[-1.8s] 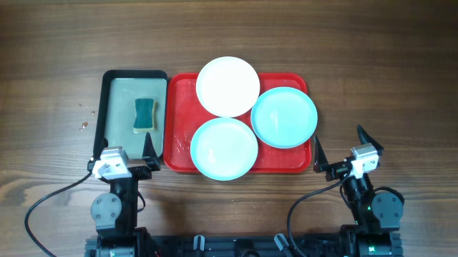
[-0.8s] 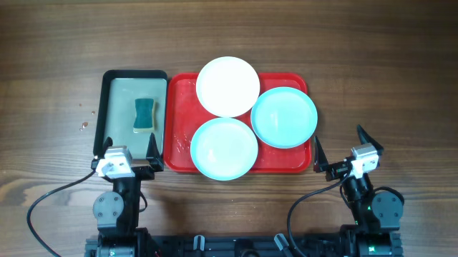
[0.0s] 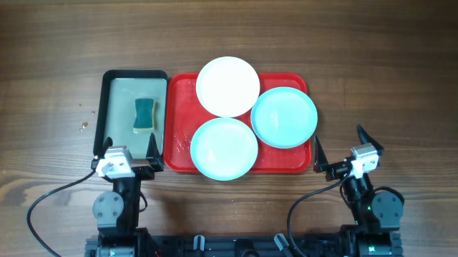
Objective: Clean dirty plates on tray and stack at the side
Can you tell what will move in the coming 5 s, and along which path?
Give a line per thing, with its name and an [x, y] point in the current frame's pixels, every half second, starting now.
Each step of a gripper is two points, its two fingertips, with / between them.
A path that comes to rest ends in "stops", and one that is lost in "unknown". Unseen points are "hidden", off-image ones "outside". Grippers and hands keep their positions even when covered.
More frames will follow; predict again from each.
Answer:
robot's left gripper: [113, 137]/[151, 135] [113, 137]/[151, 135] [113, 137]/[151, 135] [113, 137]/[151, 135] [113, 137]/[151, 135] [113, 137]/[151, 135] [113, 137]/[151, 135] [113, 137]/[151, 135] [117, 134]/[155, 134] [108, 108]/[149, 103] [132, 102]/[149, 98]
robot's right gripper: [317, 137]/[356, 126] [317, 137]/[356, 126] [317, 137]/[356, 126] [317, 137]/[356, 126] [317, 137]/[356, 126] [317, 137]/[356, 126] [317, 137]/[356, 126] [317, 136]/[356, 127] [319, 136]/[357, 127] [327, 112]/[367, 107] [293, 111]/[305, 112]

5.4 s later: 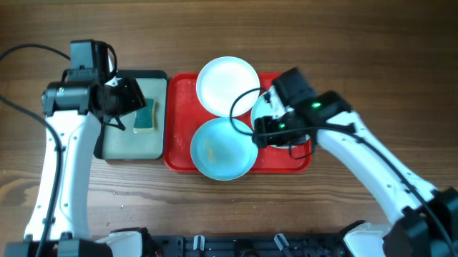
light blue plate: [224, 148] [224, 148] [223, 148] [219, 143] [219, 141] [218, 140] [218, 139] [218, 134] [217, 131] stops
white plate: [228, 86] [228, 86] [228, 86] [228, 83] [228, 81] [228, 80] [229, 79] [230, 73] stops
robot's left gripper: [118, 106]/[142, 97] [118, 111]/[149, 98] [119, 111]/[148, 99] [122, 118]/[150, 106] [135, 107]/[154, 106] [141, 113]/[155, 113] [146, 114]/[149, 114] [146, 108]/[146, 108] [140, 105]/[141, 105] [133, 100]/[133, 100] [136, 102]/[136, 102]
robot's right gripper: [253, 140]/[276, 139] [251, 143]/[257, 142] [256, 146]/[257, 146] [251, 136]/[251, 136] [251, 134]/[251, 134] [250, 133]/[250, 133] [250, 132]/[250, 132] [251, 127]/[251, 127] [249, 125]/[250, 125] [248, 125]/[248, 125] [235, 115]/[246, 112]

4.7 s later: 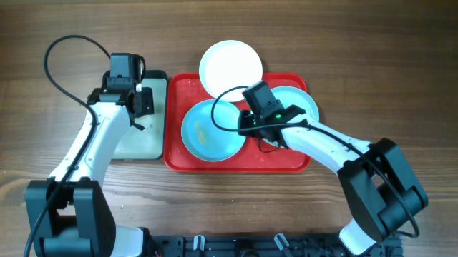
green and yellow sponge: hidden hidden hidden hidden hidden hidden [156, 104] [186, 116] [191, 124] [194, 127] [197, 126]
robot's left gripper: [135, 101]/[135, 101] [137, 102]/[137, 102] [138, 104]/[138, 104] [144, 104]/[144, 104] [140, 101]/[140, 101] [143, 100]/[143, 100] [147, 100]/[147, 100] [188, 114]/[188, 114] [190, 122]/[190, 122] [194, 128]/[194, 128] [197, 125]/[197, 125]
robot's right gripper: [241, 125]/[248, 125] [237, 114]/[245, 112] [242, 118]/[242, 118] [245, 123]/[245, 123] [247, 121]/[247, 121] [241, 124]/[241, 123] stops

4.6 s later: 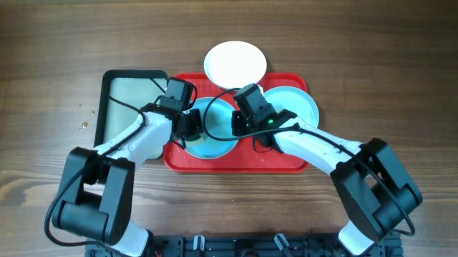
green and yellow sponge: [195, 128] [198, 126] [201, 124] [206, 122] [214, 124] [221, 126] [218, 126] [200, 126] [197, 126] [203, 126] [211, 127]
robot's left gripper: [195, 128]/[195, 128] [197, 124]/[197, 124] [200, 123]/[200, 123] [208, 122]/[208, 122] [216, 125]/[216, 125] [226, 127]/[226, 127] [221, 125]/[221, 125] [199, 127]/[199, 127] [198, 127]/[198, 127] [204, 128]/[204, 128] [215, 129]/[215, 129]

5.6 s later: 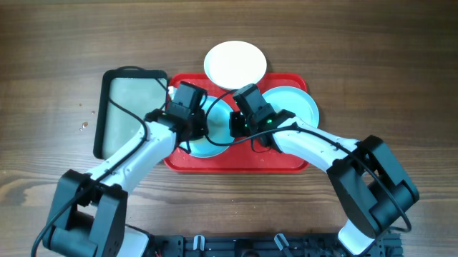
light blue plate: [205, 126] [205, 126] [205, 126] [205, 126] [205, 126] [205, 125] [204, 124] [203, 122] [183, 103] [162, 87] [140, 74]
green and yellow sponge: [198, 127] [192, 127] [195, 127] [197, 124] [162, 114] [116, 127] [115, 131] stops
robot's left gripper: [195, 125]/[195, 125] [188, 127]/[188, 127] [196, 128]/[196, 128] [211, 129]/[211, 128] [156, 111]/[156, 111] [111, 123]/[111, 123] [111, 131]/[111, 131] stops
robot's right gripper: [236, 122]/[236, 122] [236, 122]/[236, 122] [236, 122]/[236, 122] [235, 122]/[238, 122] [232, 122]/[241, 122] [234, 127]/[237, 126] [235, 127]/[235, 127] [235, 114]/[235, 114] [215, 89]/[215, 89] [194, 79]/[194, 79] [171, 44]/[171, 44]

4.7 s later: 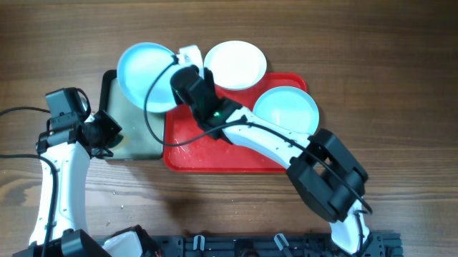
light blue plate: [150, 77] [133, 73] [119, 69] [122, 70] [122, 72] [122, 72] [122, 72] [126, 73] [140, 78] [179, 63] [290, 39]
robot's right gripper: [184, 69]/[184, 69] [157, 42]/[157, 42] [133, 53]/[133, 53] [130, 54]/[130, 54] [130, 54]/[130, 54] [130, 55]/[130, 55] [130, 56]/[130, 55] [131, 56]/[131, 56] [165, 60]/[166, 60] [193, 43]/[193, 43] [333, 39]/[333, 39]

